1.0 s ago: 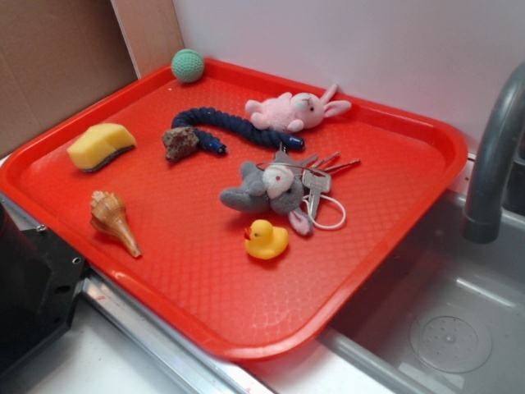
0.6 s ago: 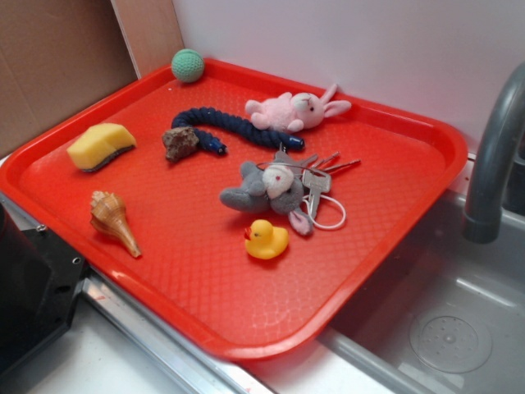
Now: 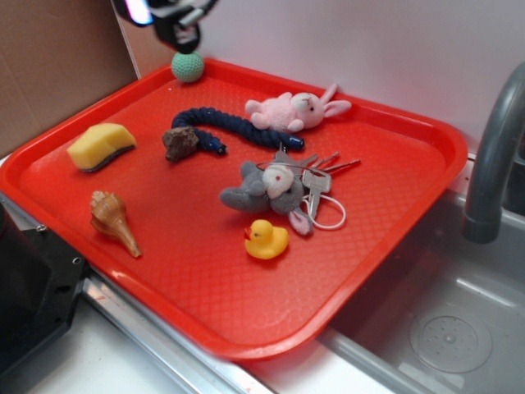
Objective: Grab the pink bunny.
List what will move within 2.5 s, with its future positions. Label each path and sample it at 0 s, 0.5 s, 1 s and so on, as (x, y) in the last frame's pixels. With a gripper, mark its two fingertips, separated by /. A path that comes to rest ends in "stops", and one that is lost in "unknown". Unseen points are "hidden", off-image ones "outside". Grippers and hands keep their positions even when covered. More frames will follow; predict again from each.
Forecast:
pink plush bunny: (294, 111) (296, 111) (306, 112) (305, 110) (259, 100) (163, 25)
robot's right gripper: (144, 28)/(181, 46) (232, 71)/(269, 89) (293, 110)/(325, 133) (307, 124)/(330, 143) (253, 107)/(273, 122) (147, 35)/(172, 41)

